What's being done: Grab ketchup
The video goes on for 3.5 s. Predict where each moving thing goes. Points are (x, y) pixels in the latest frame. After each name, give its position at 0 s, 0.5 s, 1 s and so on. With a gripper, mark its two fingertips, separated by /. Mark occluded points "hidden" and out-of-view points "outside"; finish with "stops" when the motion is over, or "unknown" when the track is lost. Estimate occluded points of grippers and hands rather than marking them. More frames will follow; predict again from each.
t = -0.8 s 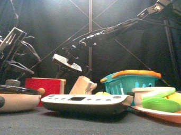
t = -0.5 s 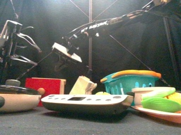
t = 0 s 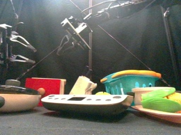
robot's left gripper: (31, 60)/(32, 46) (33, 62)/(35, 51) (32, 64)/(36, 54) (31, 65)/(36, 55) (31, 66)/(35, 56) (30, 66)/(35, 57) (29, 68)/(34, 58) (29, 69)/(33, 59)
robot's right gripper: (59, 50)/(62, 52) (59, 52)/(67, 59) (63, 56)/(74, 62) (55, 62)/(63, 67) (51, 72)/(60, 74) (49, 80)/(58, 80) (48, 83)/(55, 83) (50, 82)/(55, 82)

